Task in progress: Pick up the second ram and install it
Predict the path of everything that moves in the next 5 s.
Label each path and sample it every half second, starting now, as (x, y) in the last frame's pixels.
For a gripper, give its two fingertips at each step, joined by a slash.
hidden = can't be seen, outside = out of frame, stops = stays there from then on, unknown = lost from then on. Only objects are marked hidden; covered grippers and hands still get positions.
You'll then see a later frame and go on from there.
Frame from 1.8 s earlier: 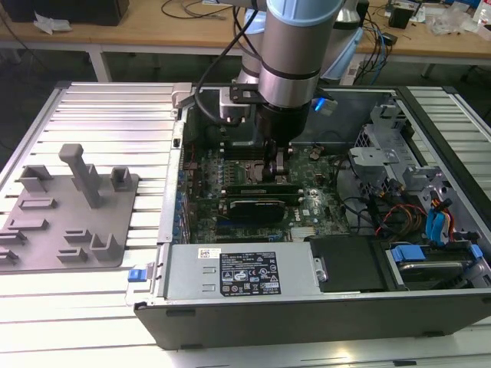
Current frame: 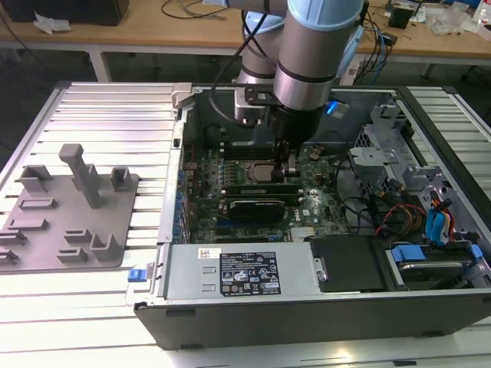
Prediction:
gripper: (270, 190)/(270, 190) (281, 191)/(281, 191) (287, 191)/(287, 191) (287, 191)/(287, 191) (291, 192)/(291, 192) (292, 194)/(292, 194) (292, 195)/(292, 195) (292, 196)/(292, 196) (292, 196)/(292, 196) stops

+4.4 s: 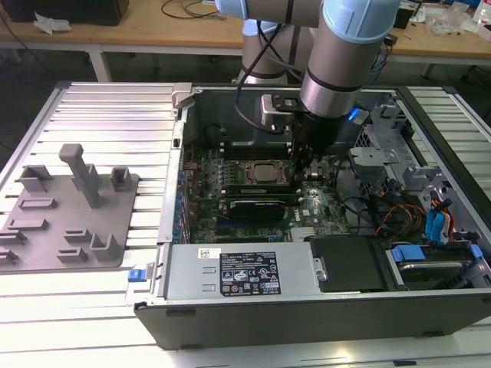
gripper: (292, 193)/(292, 193) (290, 193)/(290, 193) (280, 193)/(280, 193) (266, 193)/(266, 193) (254, 194)/(254, 194) (249, 194)/(249, 194) stops

